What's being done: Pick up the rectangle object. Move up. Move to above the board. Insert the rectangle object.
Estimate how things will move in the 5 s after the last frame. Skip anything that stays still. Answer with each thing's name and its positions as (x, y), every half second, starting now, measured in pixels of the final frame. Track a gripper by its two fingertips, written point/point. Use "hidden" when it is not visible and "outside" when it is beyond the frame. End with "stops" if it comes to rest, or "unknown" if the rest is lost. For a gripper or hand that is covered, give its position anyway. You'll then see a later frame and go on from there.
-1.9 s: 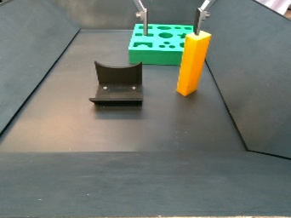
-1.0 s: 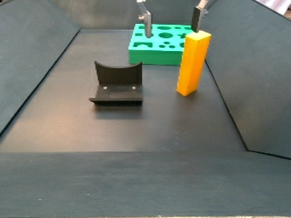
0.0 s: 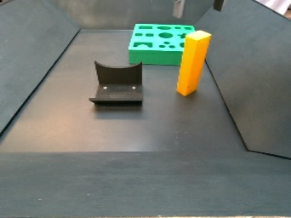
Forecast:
yellow rectangular block: (193, 63) (193, 63) (193, 63) (193, 63) (193, 63) (195, 63) (197, 63) (200, 55) (209, 38) (227, 26) (219, 15)
gripper: (180, 15)/(214, 10) (183, 22)/(214, 16) (183, 22)/(211, 16) (185, 39)/(210, 30) (188, 48)/(203, 43) (191, 47)/(202, 43) (194, 48)/(204, 44) (196, 42)/(207, 38) (204, 21)/(215, 18) outside outside

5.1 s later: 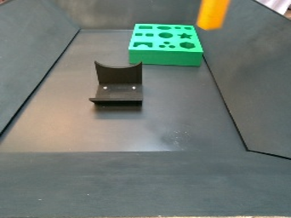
yellow rectangular block: (213, 13) (184, 4) hidden hidden hidden (152, 1) (149, 7) (147, 10) (146, 10) (146, 11) (144, 12)

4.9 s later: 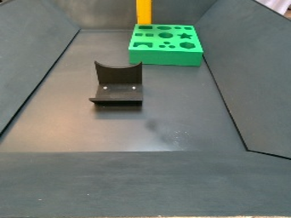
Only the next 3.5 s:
gripper: outside outside outside outside outside outside outside (136, 5)/(146, 5)

